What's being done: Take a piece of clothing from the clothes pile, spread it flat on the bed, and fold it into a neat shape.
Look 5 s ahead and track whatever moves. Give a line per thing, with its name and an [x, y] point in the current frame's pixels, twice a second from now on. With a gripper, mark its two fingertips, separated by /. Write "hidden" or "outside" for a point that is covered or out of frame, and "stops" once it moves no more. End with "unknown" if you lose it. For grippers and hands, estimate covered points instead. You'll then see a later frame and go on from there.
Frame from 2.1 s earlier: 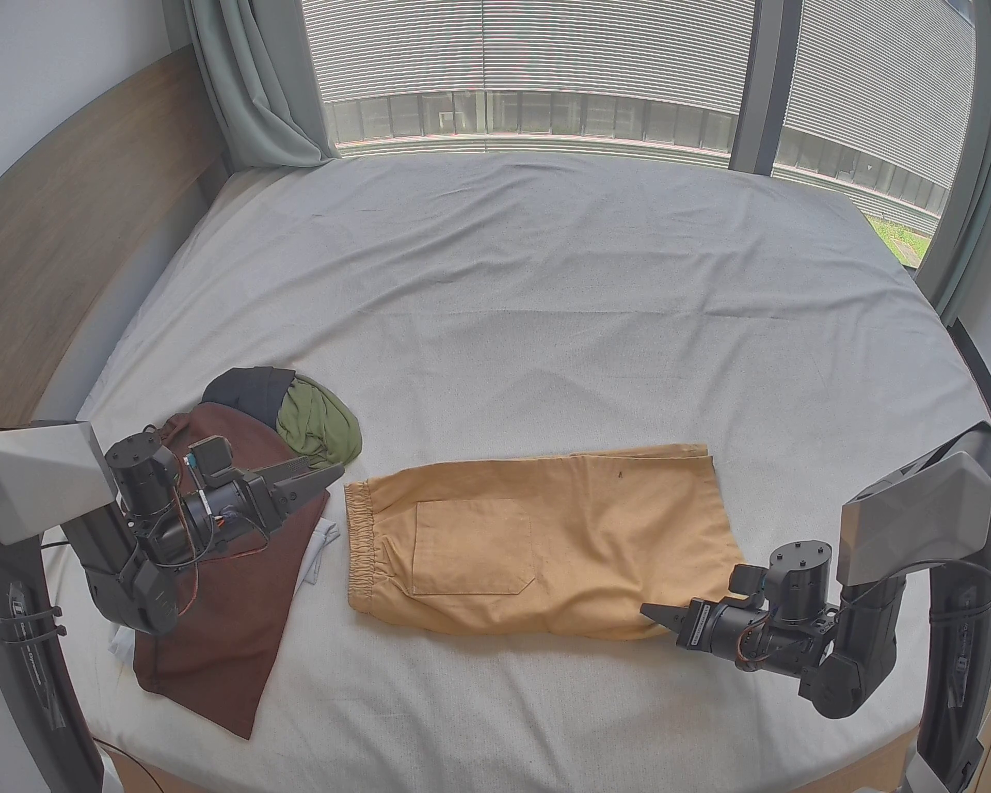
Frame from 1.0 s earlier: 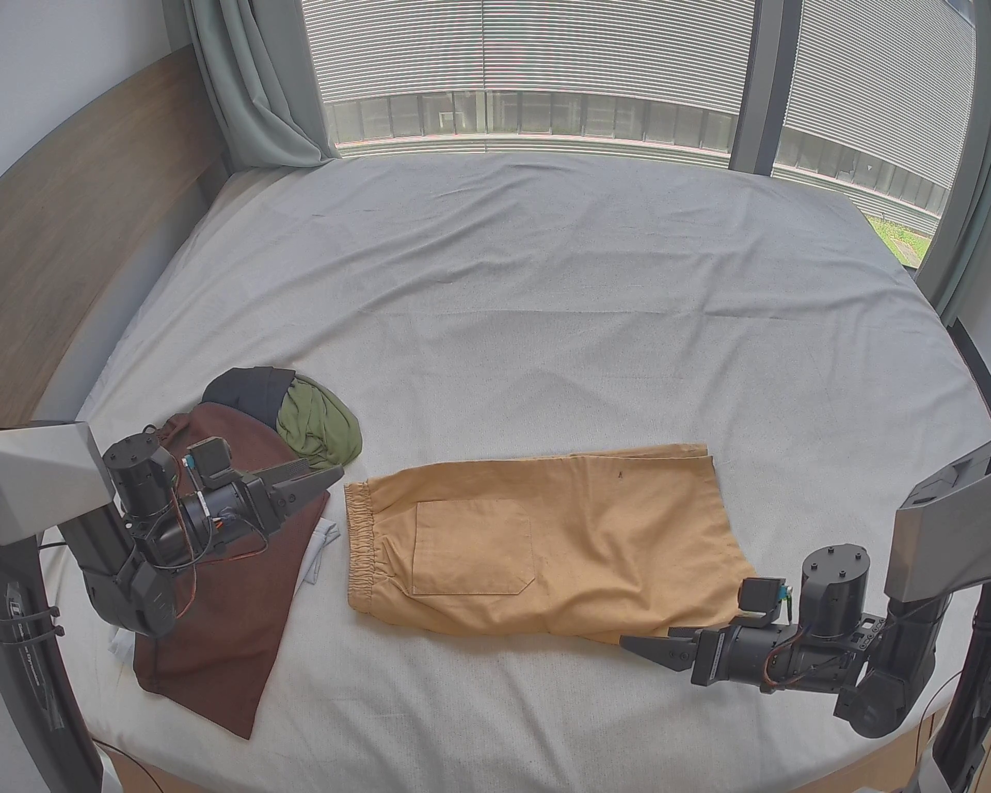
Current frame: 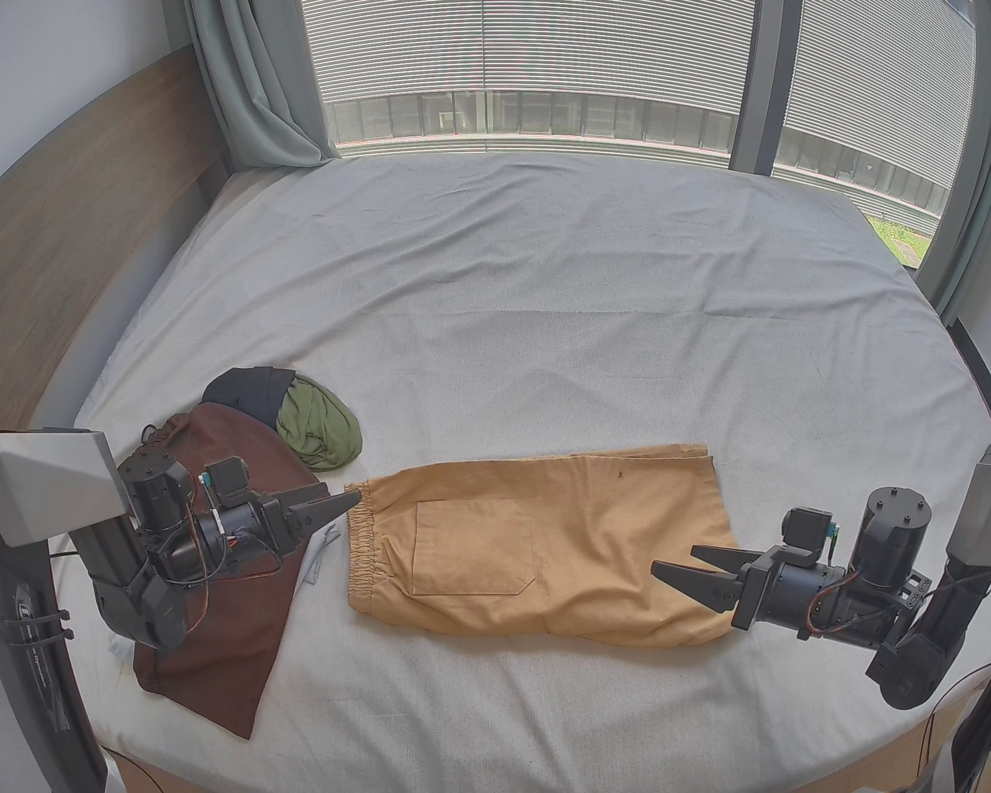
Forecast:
tan shorts: [548, 547] [548, 547] [548, 547] [548, 547] [548, 547] [548, 547] [547, 548] [535, 549] [512, 551] [499, 551] [490, 551]
robot's left gripper: [326, 488]/[358, 497] [335, 514]/[368, 519] [341, 541]/[376, 543] [359, 559]/[398, 552] [368, 557]/[408, 542] [394, 547]/[400, 544] [396, 554]/[401, 552] [375, 542]/[379, 540] [344, 533]/[348, 531] [333, 527]/[337, 525] [318, 523]/[321, 521]
robot's right gripper: [655, 564]/[694, 547] [659, 561]/[698, 547] [654, 569]/[694, 554] [649, 580]/[690, 563] [647, 584]/[688, 567] stops

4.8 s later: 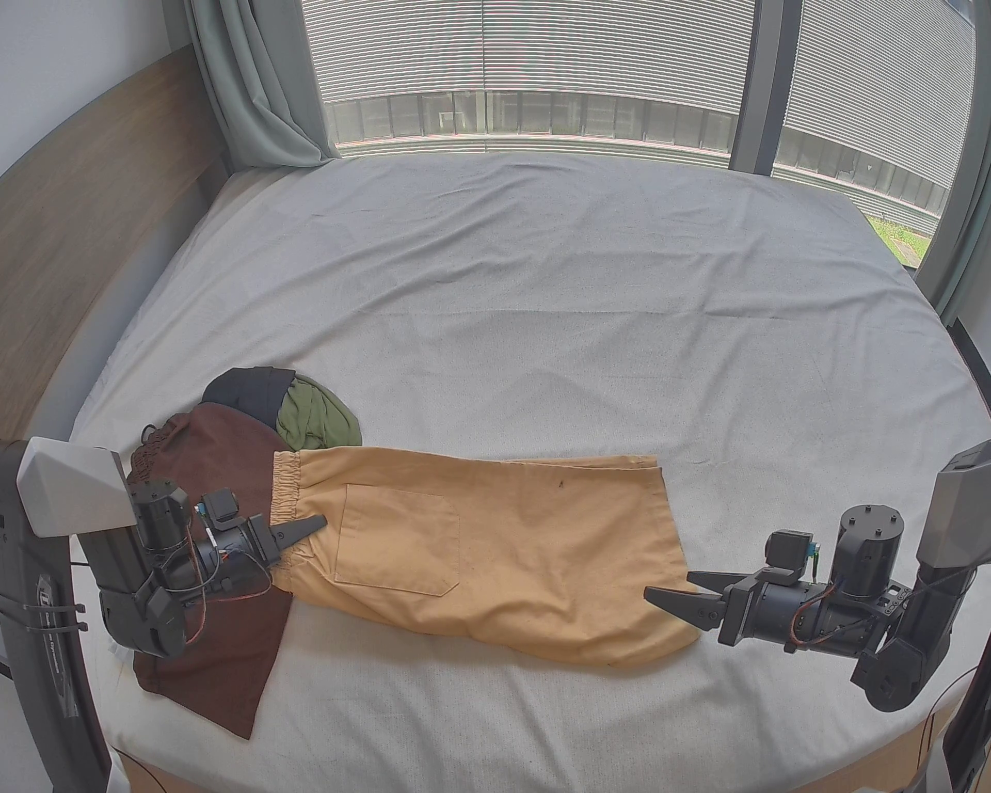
tan shorts: [491, 551] [489, 550] [501, 551] [513, 551] [533, 548] [550, 547] [566, 551] [582, 555] [586, 559] stops
robot's left gripper: [321, 523]/[324, 521] [321, 520]/[324, 518] [343, 515]/[346, 513] [375, 514]/[378, 512] [425, 506]/[429, 504] [464, 497]/[468, 495] [517, 505]/[521, 502] [563, 527]/[568, 524] [585, 537]/[589, 534] [587, 539]/[605, 525] [570, 542]/[602, 516]
robot's right gripper: [647, 589]/[689, 573] [646, 591]/[688, 574] [646, 591]/[689, 573] [646, 593]/[688, 574] [645, 593]/[688, 574] [646, 591]/[689, 572] [648, 584]/[690, 566] [656, 565]/[698, 550] [658, 555]/[700, 541] stops

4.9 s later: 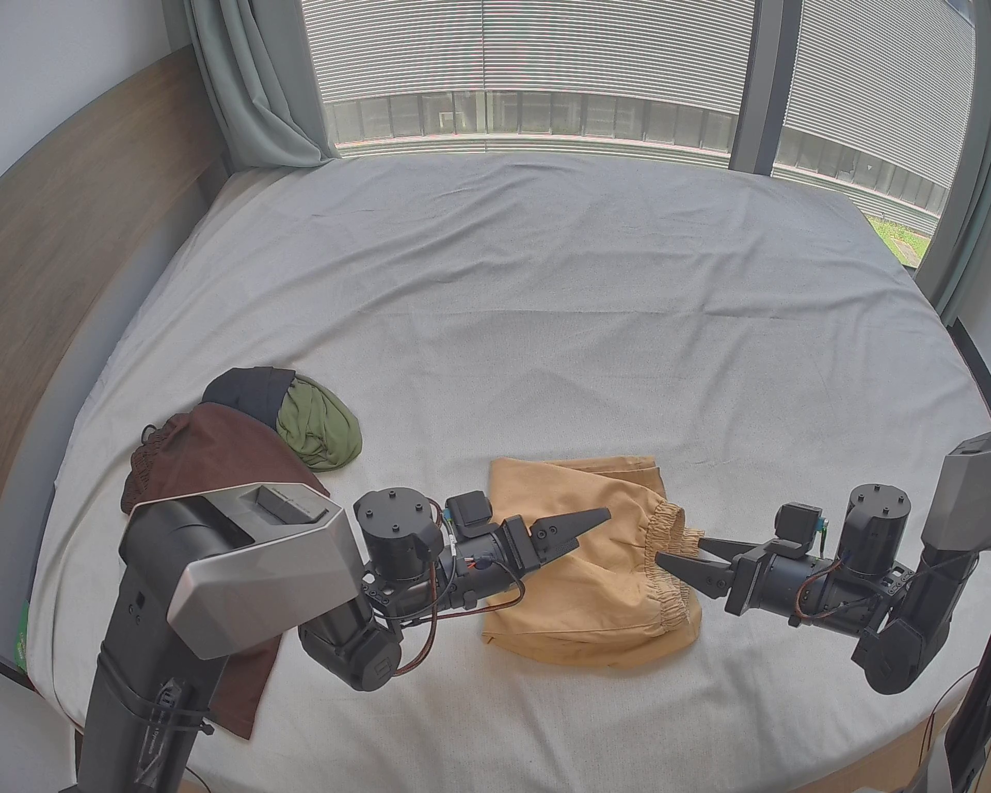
robot's left gripper: [575, 542]/[606, 516] [528, 528]/[562, 506] [452, 492]/[484, 474] [367, 482]/[395, 488] [322, 489]/[352, 539] [311, 491]/[342, 549] [309, 491]/[340, 548] [310, 492]/[341, 550] [315, 499]/[346, 559] stops
robot's right gripper: [659, 553]/[700, 539] [654, 557]/[696, 543] [644, 565]/[687, 549] [633, 575]/[677, 557] [623, 575]/[667, 561] [603, 599]/[650, 587] [610, 630]/[661, 620] [633, 541]/[681, 540] [642, 503]/[689, 507] [638, 520]/[686, 523] [636, 507]/[684, 511]

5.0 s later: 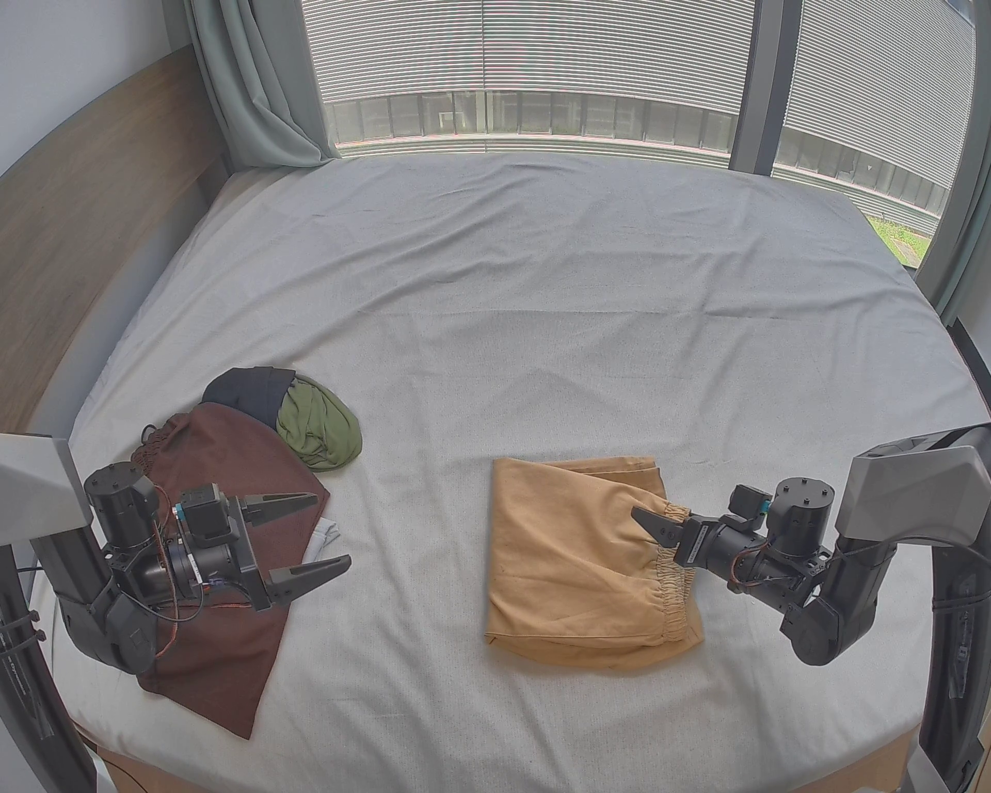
robot's right gripper: [636, 507]/[684, 511] [632, 520]/[680, 524] [647, 522]/[694, 525] [675, 577]/[721, 569] [666, 613]/[712, 606] [656, 617]/[702, 611] [623, 609]/[666, 614] [617, 606]/[661, 611] [636, 608]/[643, 609] [636, 602]/[643, 603] [629, 573]/[636, 573]

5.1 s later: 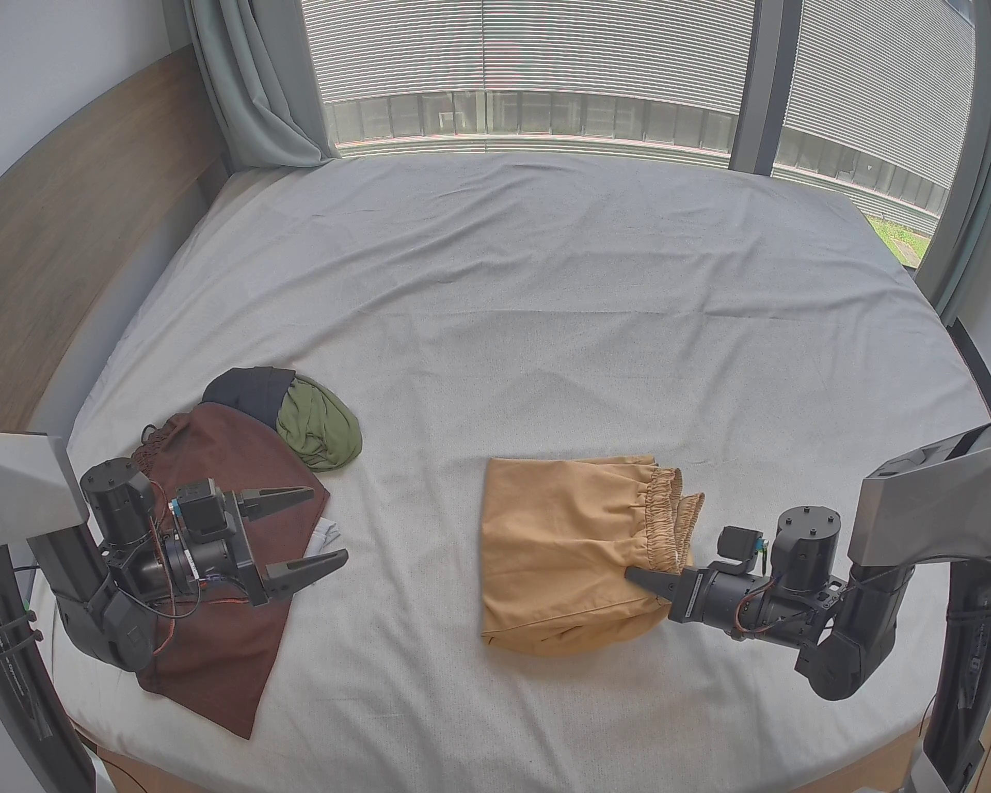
tan shorts: [584, 551] [585, 547] [582, 530] [577, 506] [563, 460] [550, 415] [526, 367] [536, 386] [540, 335] [539, 332] [535, 379]
robot's right gripper: [628, 569]/[636, 569] [630, 554]/[637, 554] [630, 537]/[636, 538] [622, 488]/[628, 489] [618, 430]/[622, 433] [596, 374]/[600, 377] [572, 326]/[575, 330] [572, 352]/[575, 356] [579, 313]/[582, 318] [576, 272]/[579, 278] [567, 378]/[571, 383]

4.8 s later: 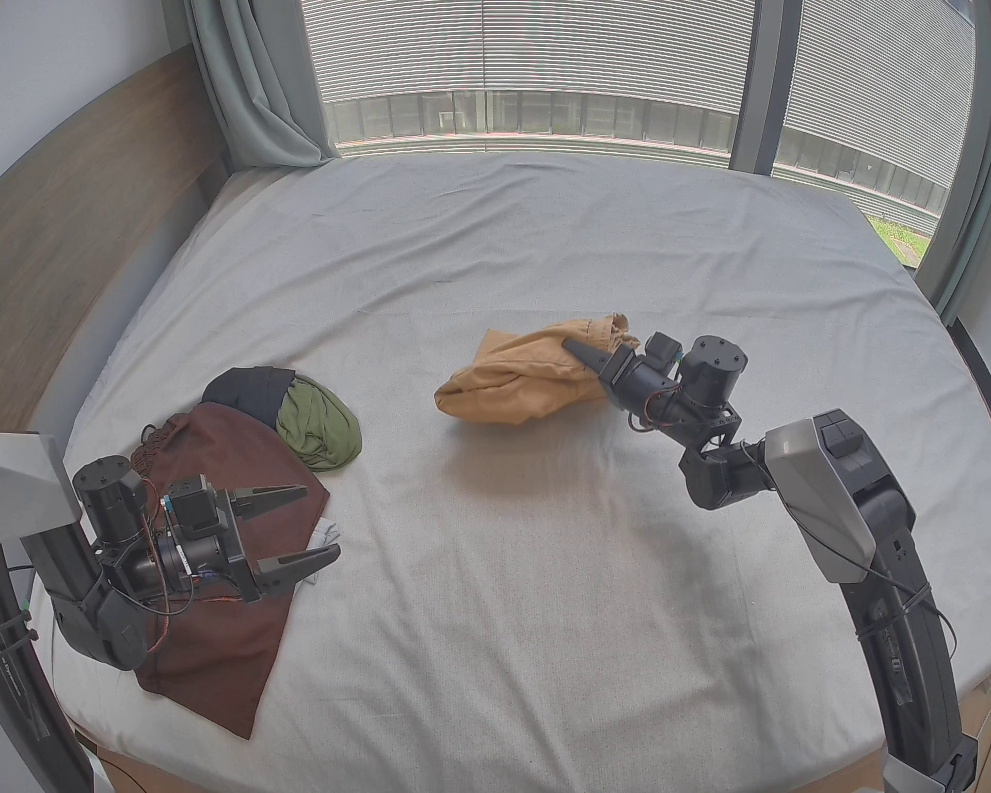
tan shorts: [534, 372] [537, 391] [539, 410] stops
robot's left gripper: [306, 493]/[337, 550] [305, 492]/[335, 549] [306, 491]/[336, 549] [305, 490]/[336, 548] [306, 487]/[336, 544] [306, 487]/[337, 545] [306, 487]/[336, 546] [305, 485]/[335, 544] [305, 484]/[336, 543] [316, 486]/[347, 549] [337, 497]/[368, 573]
robot's right gripper: [567, 341]/[571, 346] [572, 406]/[576, 411] [575, 427]/[579, 432] [576, 418]/[600, 448] [637, 389]/[660, 421] [610, 348]/[634, 381] [567, 382]/[596, 408] [565, 418]/[596, 440] [565, 414]/[597, 436] [586, 400]/[624, 416] [622, 483]/[673, 449]

